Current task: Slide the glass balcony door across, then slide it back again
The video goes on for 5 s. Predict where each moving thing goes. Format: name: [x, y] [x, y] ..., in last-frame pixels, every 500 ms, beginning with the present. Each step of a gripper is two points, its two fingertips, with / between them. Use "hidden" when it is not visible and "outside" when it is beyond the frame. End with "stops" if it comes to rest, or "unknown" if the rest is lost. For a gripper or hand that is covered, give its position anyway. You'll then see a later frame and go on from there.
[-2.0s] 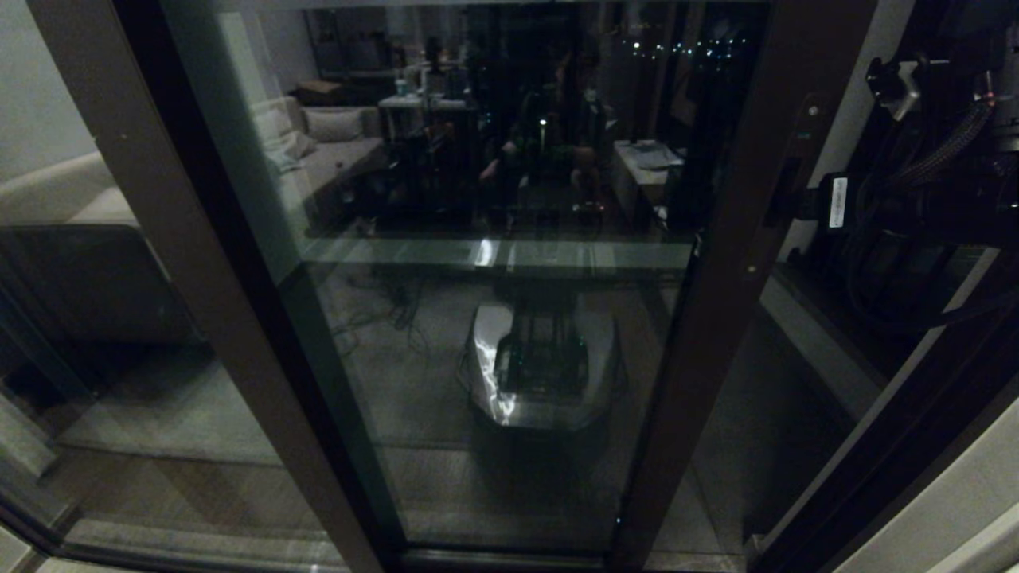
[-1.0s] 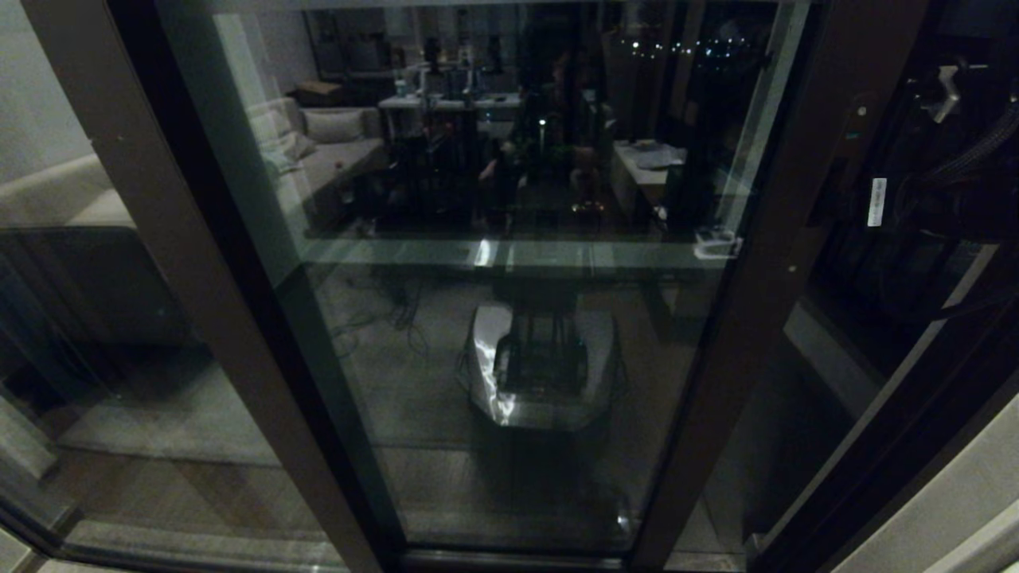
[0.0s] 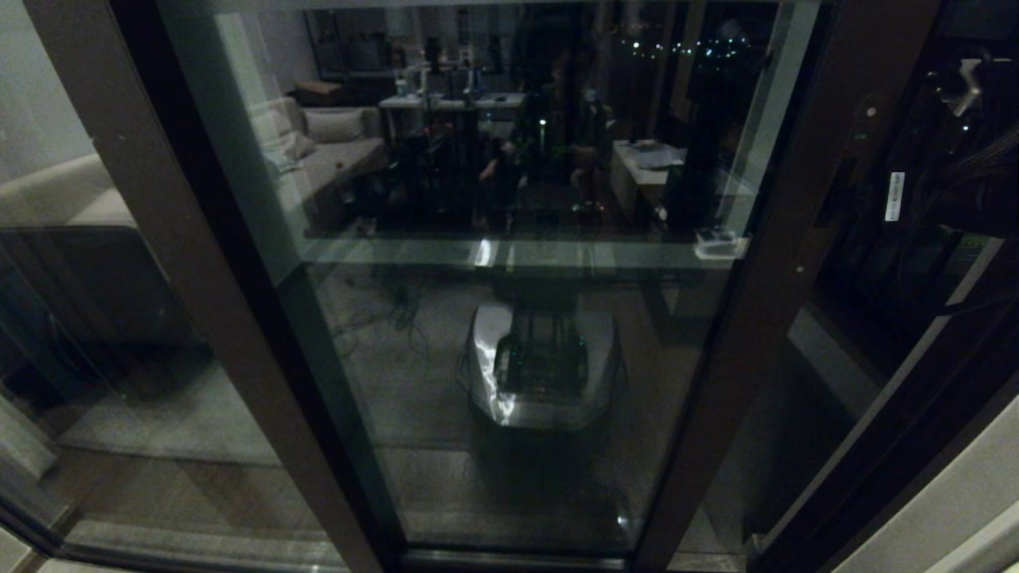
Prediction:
dark-framed sliding glass door: [522, 269] [524, 270] [527, 270] [536, 271] [545, 272] [549, 273] [550, 274] [556, 274] [562, 275] stops
robot's right gripper: [881, 183]/[884, 183] [893, 180]/[897, 180] [903, 180]/[906, 180] [915, 179]/[919, 179] [931, 174]/[935, 174] [937, 178]/[941, 178] [946, 180]/[950, 180] [959, 180]/[962, 180] [967, 180]/[970, 180] [974, 180]/[978, 180] [980, 181]/[983, 181]

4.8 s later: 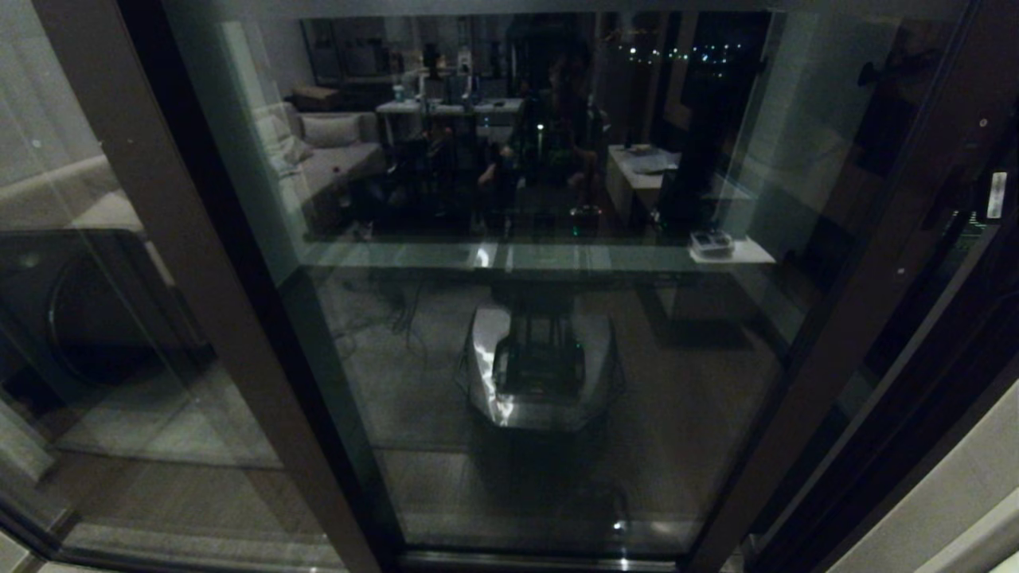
dark-framed sliding glass door: [568, 275] [573, 277] [579, 277] [585, 277] [596, 275] stops
robot's right gripper: [978, 180]/[981, 180] [981, 183]/[985, 182] [981, 181]/[985, 181] [1003, 165]/[1007, 165] outside outside outside outside outside [1002, 183]/[1006, 183] [1004, 186]/[1008, 186]

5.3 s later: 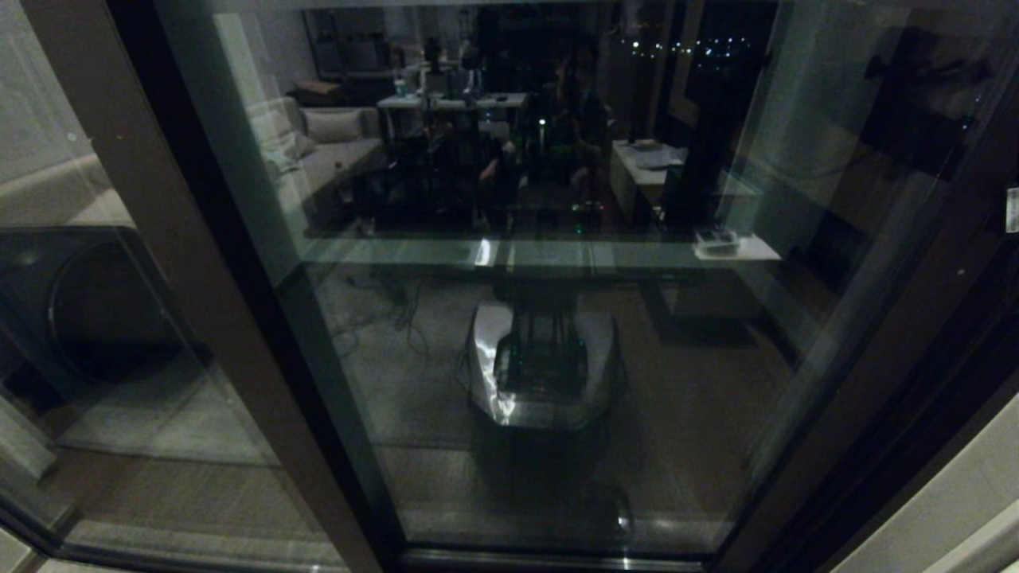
dark-framed sliding glass door: [597, 275] [598, 275] [610, 277] [612, 278] [613, 279] [615, 279] [616, 279] [619, 279] stops
robot's right gripper: [1008, 185]/[1012, 185] [1017, 184]/outside outside outside outside outside outside outside stops

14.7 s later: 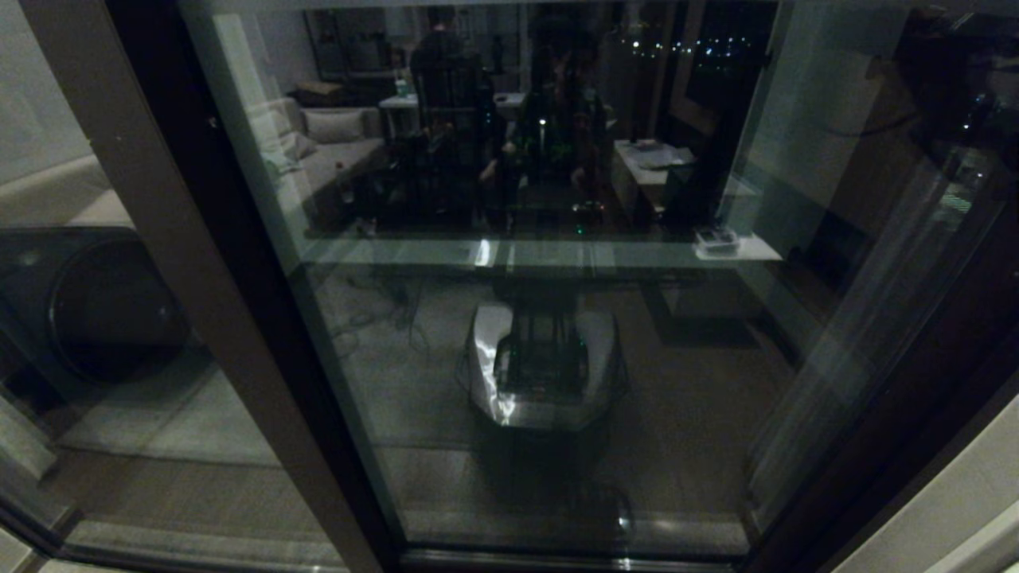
robot's right gripper: outside outside [1011, 178]/[1014, 179] [1012, 175]/[1014, 175] [1017, 176]/outside [1007, 174]/[1010, 174] [1002, 174]/[1005, 174] [995, 178]/[998, 178] [991, 178]/[993, 179] [1009, 177]/[1012, 177] outside

